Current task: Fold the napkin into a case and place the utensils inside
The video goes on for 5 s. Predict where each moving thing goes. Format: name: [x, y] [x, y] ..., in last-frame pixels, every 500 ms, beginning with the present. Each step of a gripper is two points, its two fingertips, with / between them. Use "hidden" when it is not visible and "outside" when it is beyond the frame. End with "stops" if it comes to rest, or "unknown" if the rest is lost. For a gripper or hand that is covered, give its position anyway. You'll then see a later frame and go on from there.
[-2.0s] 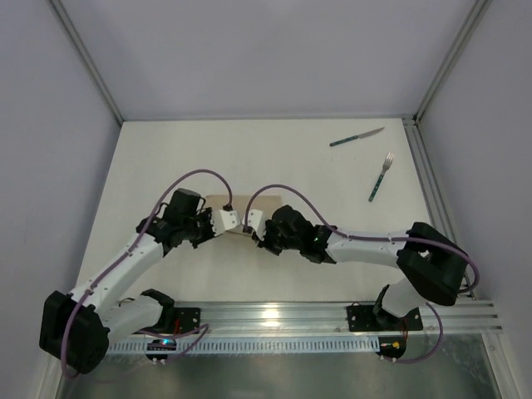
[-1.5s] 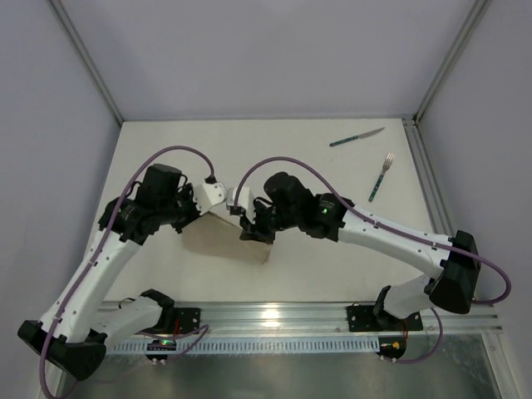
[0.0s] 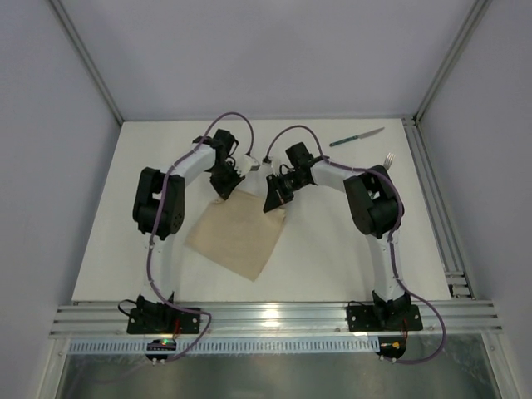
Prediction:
beige cloth napkin: [238, 234] [239, 229] [240, 224] [241, 220] [244, 226] [244, 225] [245, 223] [247, 223] [248, 221] [249, 216] [250, 211]
robot's left gripper: [226, 198]/[226, 199] [221, 179]/[227, 186] [191, 179]/[205, 187] [200, 207]/[207, 210] [208, 224]/[208, 224] [207, 219]/[207, 219] [208, 224]/[208, 224] [207, 225]/[213, 227] [203, 191]/[212, 194] [208, 192]/[217, 195] [216, 197]/[220, 199]
robot's right gripper: [265, 211]/[265, 211] [270, 206]/[270, 206] [275, 205]/[275, 205] [275, 206]/[275, 206] [277, 207]/[277, 207] [276, 198]/[276, 198] [275, 199]/[281, 198] [288, 191]/[300, 188] [289, 205]/[297, 204] [284, 186]/[284, 185] [291, 185]/[300, 183]

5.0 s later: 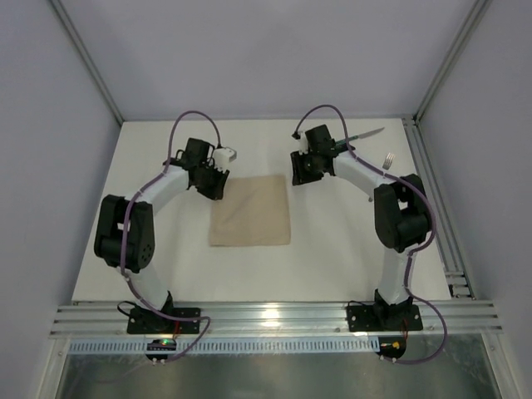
robot's left gripper: [219, 195]/[222, 197] [220, 196]/[222, 196] [215, 194]/[218, 196] [218, 207]/[219, 208] [217, 221]/[218, 222] [208, 215]/[210, 228] [213, 228]/[205, 244] [215, 232]/[208, 244] [216, 242]/[216, 242] [217, 232]/[217, 232] [217, 235]/[217, 235]
robot's right gripper: [293, 184]/[300, 183] [272, 187]/[272, 187] [278, 186]/[278, 186] [275, 197]/[275, 197] [279, 222]/[279, 222] [280, 223]/[280, 223] [279, 222]/[279, 222] [279, 223]/[279, 223] [278, 221]/[280, 220] [262, 243]/[268, 226] [254, 246]/[260, 228]

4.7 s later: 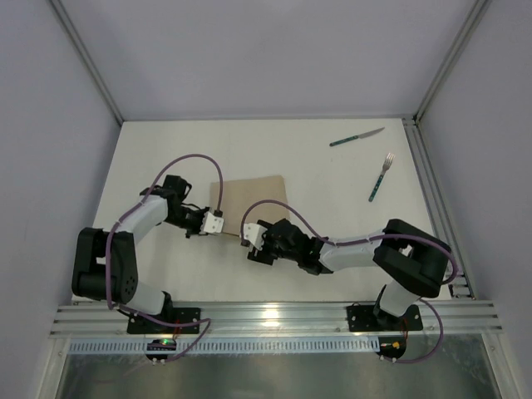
robot's left gripper: [217, 234]/[217, 234] [217, 235]/[217, 235] [217, 229]/[214, 242] [214, 222]/[212, 247] [222, 214]/[226, 241] [231, 221]/[232, 249] [223, 222]/[224, 229] [222, 225]/[222, 225] [221, 228]/[221, 228] [223, 225]/[223, 225] [222, 214]/[222, 214]
robot's right gripper: [254, 250]/[259, 231] [253, 241]/[259, 226] [256, 237]/[256, 237] [255, 243]/[255, 243] [254, 241]/[254, 241] [251, 238]/[251, 238] [252, 238]/[252, 238] [253, 240]/[254, 239] [256, 217]/[259, 213] [256, 229]/[256, 229] [259, 232]/[259, 232]

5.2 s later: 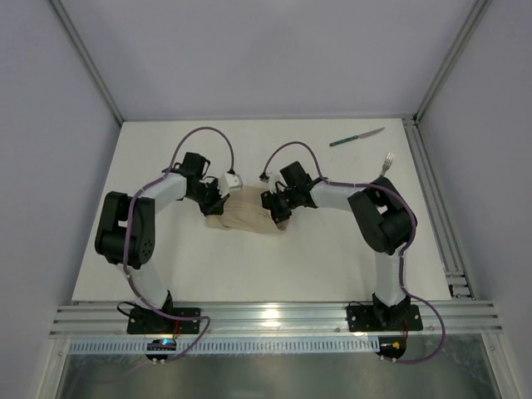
robot's left gripper: [223, 213]/[223, 213] [222, 213]/[222, 213] [224, 213]/[224, 213] [219, 200]/[224, 209] [221, 199]/[223, 203] [223, 201]/[223, 201] [222, 194]/[226, 200] [219, 184]/[226, 193] [218, 197]/[218, 197] [224, 193]/[224, 194] [225, 190]/[228, 193]
robot's right gripper: [260, 227]/[264, 226] [279, 193]/[292, 188] [272, 215]/[285, 209] [278, 213]/[280, 212] [279, 212]/[282, 211] [253, 191]/[256, 190] [251, 212]/[251, 212] [254, 211]/[254, 211] [254, 211]/[254, 211] [255, 211]/[255, 211] [255, 189]/[257, 189]

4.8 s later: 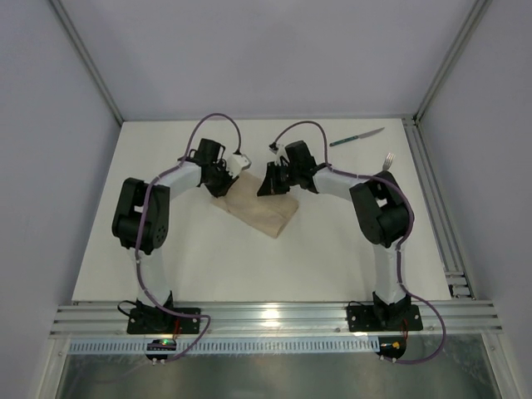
beige cloth napkin: [256, 204] [256, 204] [259, 206] [263, 213] [263, 232] stops
robot's left gripper: [224, 192]/[226, 194] [226, 190]/[228, 193] [226, 192]/[233, 198] [222, 171]/[232, 178] [230, 201]/[240, 207] [241, 201]/[244, 202] [229, 212]/[229, 212] [216, 214]/[222, 219] [220, 226]/[226, 235] [222, 243]/[222, 244] [225, 231]/[225, 231]
robot's right gripper: [258, 195]/[258, 195] [252, 199]/[253, 199] [258, 215]/[258, 215] [264, 225]/[264, 225] [264, 243]/[264, 243] [264, 242]/[264, 242] [268, 240]/[268, 240] stops

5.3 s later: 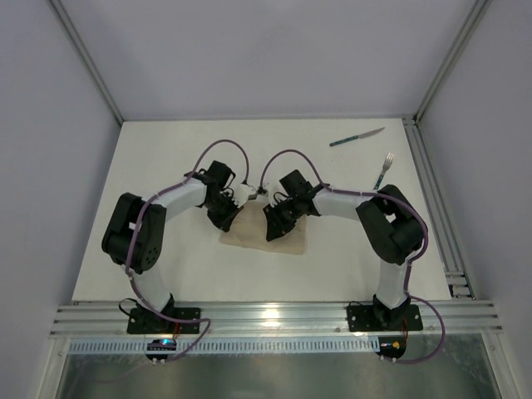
beige cloth napkin: [264, 228] [266, 227] [266, 227] [267, 229] [268, 229] [269, 234] [269, 240] [267, 244] [265, 243] [263, 242] [261, 241]
robot's left gripper: [228, 231]/[228, 231] [229, 230]/[229, 230] [229, 229]/[229, 229] [229, 229]/[229, 229] [232, 227]/[232, 227] [234, 227]/[234, 227] [235, 227]/[235, 227] [234, 225]/[234, 225] [223, 205]/[228, 207] [232, 197]/[243, 205] [229, 211]/[236, 217]
robot's right gripper: [267, 239]/[269, 237] [274, 194]/[283, 188] [268, 205]/[276, 202] [271, 215]/[271, 215] [273, 217]/[273, 217] [272, 218]/[272, 218] [266, 232]/[266, 232] [262, 244]/[262, 244] [259, 240]/[259, 240] stops

